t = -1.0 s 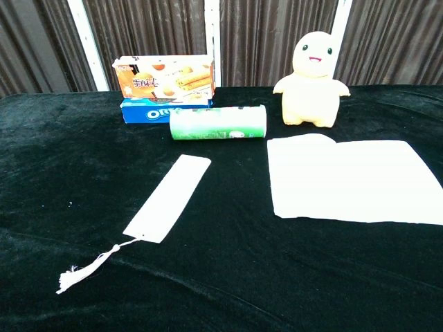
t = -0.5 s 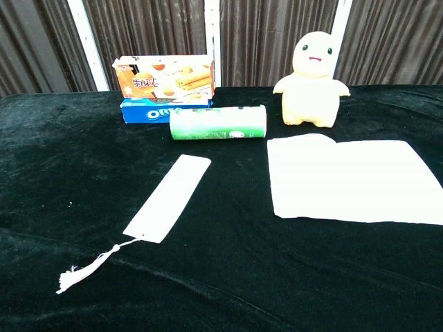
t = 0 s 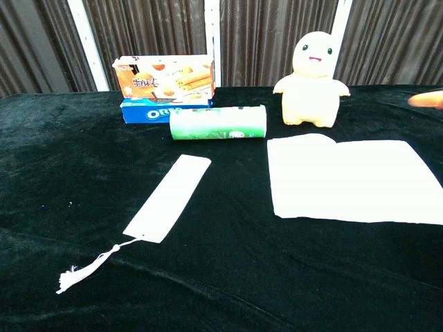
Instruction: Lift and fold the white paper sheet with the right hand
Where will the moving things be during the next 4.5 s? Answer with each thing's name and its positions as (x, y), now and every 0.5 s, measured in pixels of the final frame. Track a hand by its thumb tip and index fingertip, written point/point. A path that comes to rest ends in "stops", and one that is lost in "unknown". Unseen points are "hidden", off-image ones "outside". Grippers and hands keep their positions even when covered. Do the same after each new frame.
book with white pages: (354, 180) (354, 180) (354, 180) (354, 180) (354, 180) (354, 177) (356, 166) (370, 153) (405, 146) (417, 144)
right robot hand: (442, 197)/(409, 102) (347, 212)/(327, 130) (334, 219)/(322, 144) (332, 221)/(324, 149) (325, 224)/(320, 156) (322, 219)/(320, 150) (327, 189)/(327, 123) (354, 164)/(352, 111) (402, 154)/(408, 100) (424, 147)/(442, 97)

